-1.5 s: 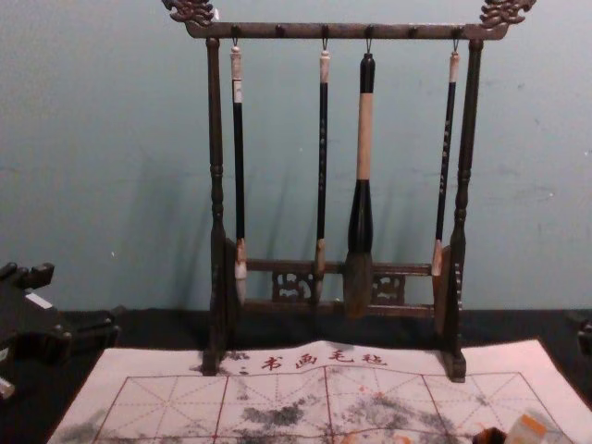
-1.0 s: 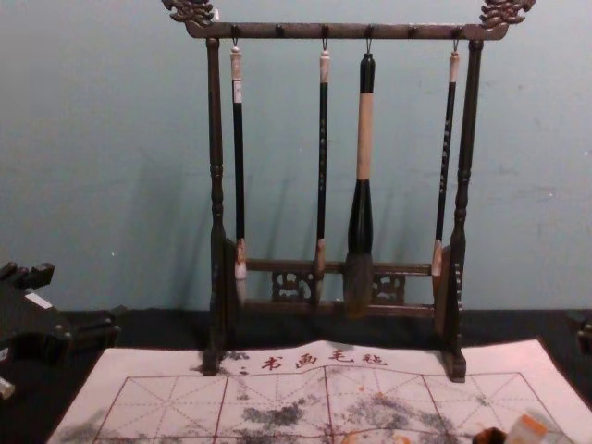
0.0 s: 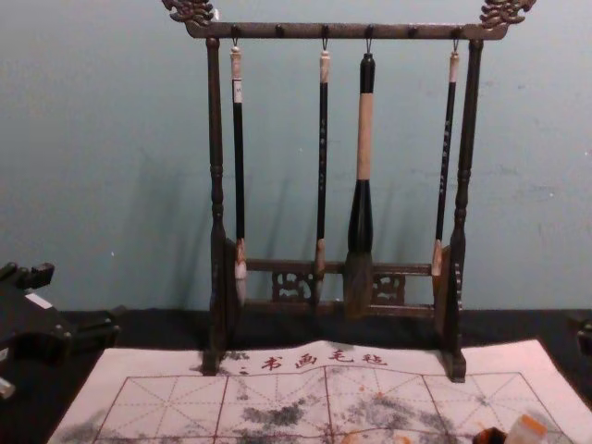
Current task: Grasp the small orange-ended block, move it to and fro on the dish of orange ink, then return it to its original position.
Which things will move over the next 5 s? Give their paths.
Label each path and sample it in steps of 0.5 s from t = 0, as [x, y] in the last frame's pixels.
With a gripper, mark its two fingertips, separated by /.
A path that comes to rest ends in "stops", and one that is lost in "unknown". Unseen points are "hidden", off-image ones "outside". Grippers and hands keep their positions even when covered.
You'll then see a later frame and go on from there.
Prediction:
robot's right gripper: [576, 318]/outside [579, 311]/outside outside outside [568, 441]/outside outside/[568, 389] outside/[554, 397] outside/[550, 398] outside/[548, 400] [526, 442]/[541, 411] [538, 430]/[542, 423]

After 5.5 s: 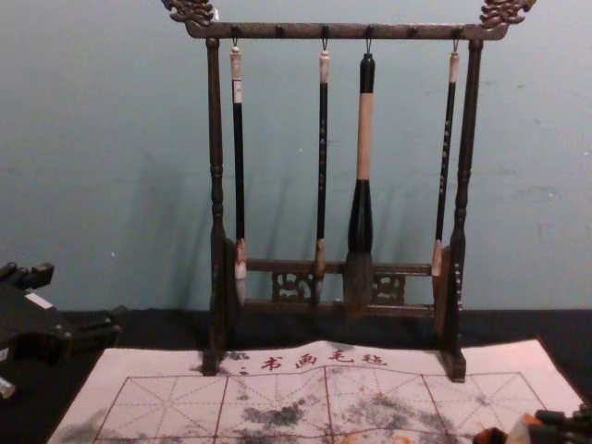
orange ink stick with white wrap: [521, 434] [521, 433] [521, 430] [521, 426] [522, 415] [522, 369] [483, 342] [429, 374] [398, 394] [379, 416] [368, 429]
robot's right gripper: [538, 430]/[542, 423] [538, 427]/[541, 420] [540, 420]/[543, 413] [543, 415]/[546, 408] [549, 398]/[552, 391] [559, 342]/[562, 336] [512, 311]/[515, 305] [455, 344]/[457, 338] [421, 363]/[423, 356] [396, 393]/[397, 385] [382, 413]/[383, 405]

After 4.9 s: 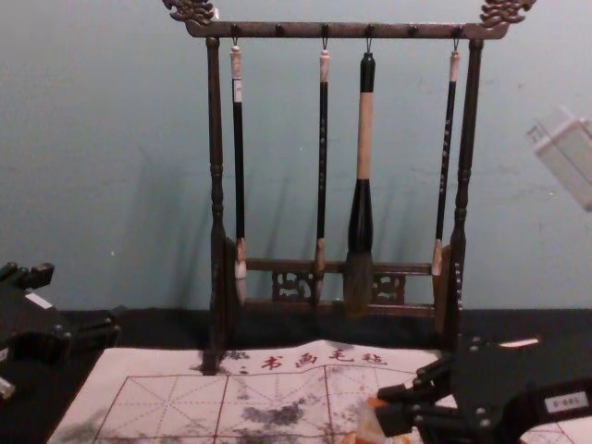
orange ink stick with white wrap: [370, 428] [357, 434] [351, 433] [344, 433] [361, 429] [368, 432] [360, 431] [352, 430] [352, 432] [358, 435] [364, 439]
robot's right gripper: [383, 412]/[385, 403] [369, 424]/[370, 415] [357, 428]/[358, 419] [355, 423]/[357, 414] [372, 415]/[374, 407] [380, 420]/[382, 411] [366, 436]/[367, 426] [355, 423]/[356, 414] [372, 411]/[374, 403] [387, 422]/[388, 413] [376, 441]/[377, 431]

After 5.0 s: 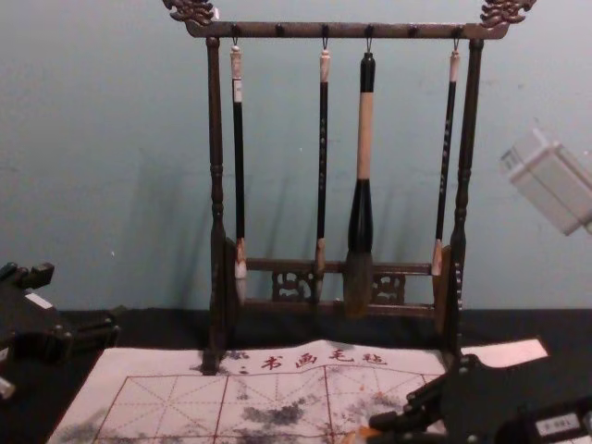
orange ink stick with white wrap: [364, 439] [354, 435] [344, 430] [366, 428] [374, 438] [355, 437] [340, 435] [360, 427] [374, 430] [370, 432] [399, 404]
robot's right gripper: [376, 441]/[377, 431] [354, 440]/[355, 431] [355, 418]/[356, 410] [377, 414]/[378, 405] [385, 436]/[386, 427] [361, 442]/[362, 433] [352, 427]/[353, 418] [372, 410]/[373, 402] [387, 422]/[388, 414] [383, 421]/[384, 413] [412, 370]/[414, 362]

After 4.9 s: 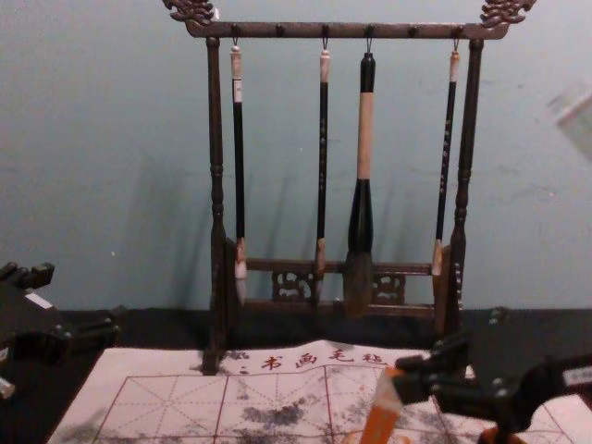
orange ink stick with white wrap: [384, 410] [461, 381] [514, 374] [526, 398] [527, 417] [526, 426] [522, 430] [516, 432] [516, 432] [522, 432] [524, 433]
small dark orange-stained holder: [500, 437] [500, 437] [500, 437] [498, 437] [496, 437] [495, 437] [492, 437] stops
robot's right gripper: [398, 384]/[400, 376] [478, 334]/[480, 327] [542, 343]/[543, 335] [547, 368]/[549, 361] [548, 393]/[549, 386] [542, 414]/[543, 407] [535, 423]/[537, 416] [528, 425]/[530, 418] [529, 425]/[530, 418] [527, 430]/[530, 416] outside/[529, 402]

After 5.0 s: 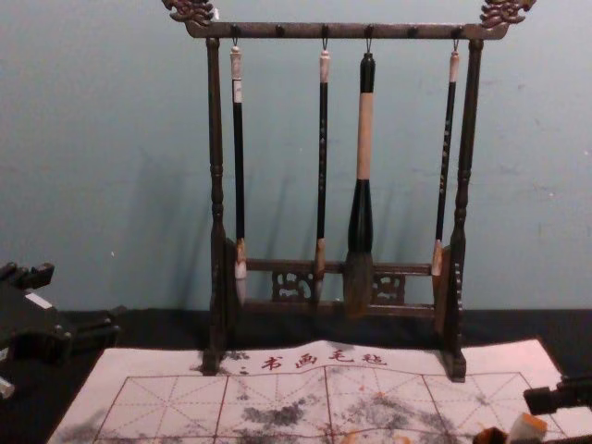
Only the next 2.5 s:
robot's right gripper: outside/[529, 402] outside/[532, 382] [546, 285]/[590, 243] outside outside outside

